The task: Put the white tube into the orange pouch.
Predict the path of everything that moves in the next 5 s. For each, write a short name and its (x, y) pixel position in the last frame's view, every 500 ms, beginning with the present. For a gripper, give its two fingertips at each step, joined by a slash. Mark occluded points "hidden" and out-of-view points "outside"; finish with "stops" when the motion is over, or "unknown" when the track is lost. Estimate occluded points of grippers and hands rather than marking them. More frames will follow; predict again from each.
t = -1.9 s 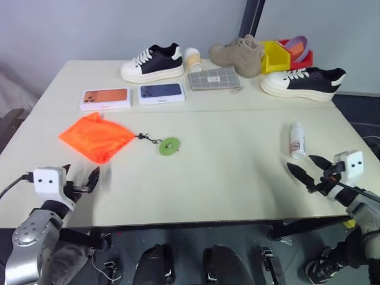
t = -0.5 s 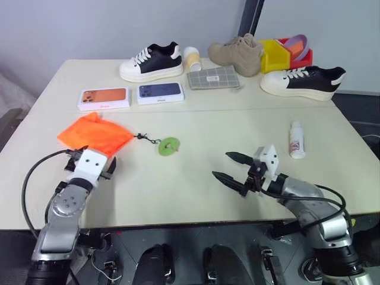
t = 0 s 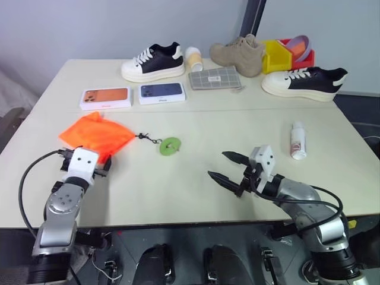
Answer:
white tube: (299, 141) (299, 141) (299, 141) (299, 141) (299, 141) (299, 141) (299, 141) (299, 141) (299, 141) (300, 141) (291, 142)
orange drawstring pouch: (97, 137) (97, 137) (97, 137) (98, 136) (100, 136) (103, 135) (105, 134) (111, 136) (125, 143) (139, 150) (149, 154)
green ring charm: (170, 146) (170, 146) (170, 146) (170, 146) (170, 146) (171, 146) (172, 145) (173, 145) (177, 144) (180, 144) (182, 144)
left gripper: (83, 147)/(110, 156) (85, 144)/(113, 153) (93, 142)/(115, 153) (95, 138)/(114, 149) (98, 136)/(112, 146) (101, 136)/(112, 143) (105, 137)/(111, 141) (114, 138)/(118, 140) (126, 145)/(130, 147) (138, 151)/(142, 154) (146, 154)/(150, 157)
right gripper: (207, 172)/(221, 153) (208, 172)/(222, 153) (208, 173)/(223, 154) (208, 174)/(223, 156) (210, 173)/(225, 155) (215, 165)/(232, 149) (221, 157)/(240, 142) (245, 146)/(266, 134) (263, 148)/(282, 140) (282, 149)/(298, 145) (285, 152)/(299, 150)

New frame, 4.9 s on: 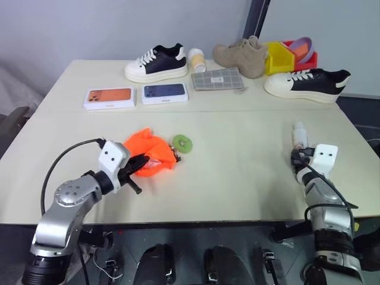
white tube: (300, 141) (252, 148) (206, 166) (179, 169) (168, 160) (160, 158) (156, 160) hidden hidden hidden hidden
orange drawstring pouch: (148, 154) (149, 153) (147, 152) (149, 152) (152, 153) (151, 155) (149, 158) (144, 163) (142, 165) (144, 166) (146, 163)
green ring charm: (182, 144) (182, 144) (182, 144) (182, 144) (181, 144) (179, 144) (179, 144) (178, 146) (178, 146) (180, 145) (206, 128)
left gripper: (145, 154)/(150, 158) (147, 150)/(152, 154) (147, 148)/(153, 152) (154, 152)/(159, 155) (161, 158)/(166, 162) (160, 164)/(165, 167) (155, 167)/(160, 170) (146, 177)/(151, 181) (135, 173)/(144, 180) (125, 157)/(138, 166) (132, 145)/(148, 158)
right gripper: (293, 150)/(308, 148) (251, 161)/(265, 155) (211, 179)/(222, 169) (185, 180)/(195, 168) (171, 169)/(181, 159) (162, 169)/(173, 155) (167, 177)/(180, 158) (181, 161)/(196, 147) (186, 148)/(198, 140) (184, 147)/(188, 144) (212, 130)/(215, 128)

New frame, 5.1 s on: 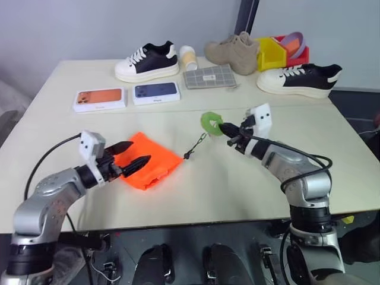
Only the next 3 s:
orange drawstring pouch: (146, 162) (147, 163) (148, 163) (149, 163) (150, 163) (141, 166) (138, 167)
green ring charm: (212, 123) (209, 121) (207, 121) (205, 122) (204, 122) (223, 119) (222, 142)
left gripper: (134, 142)/(151, 156) (169, 142)/(180, 157) (184, 145)/(192, 161) (187, 149)/(193, 165) (188, 154)/(191, 160) (173, 167)/(174, 171) (164, 161)/(169, 176)
right gripper: (218, 126)/(221, 123) (215, 123)/(217, 121) (213, 124)/(216, 121) (212, 124)/(215, 122) (212, 124)/(214, 122) (229, 121)/(232, 119) (221, 131)/(236, 126)

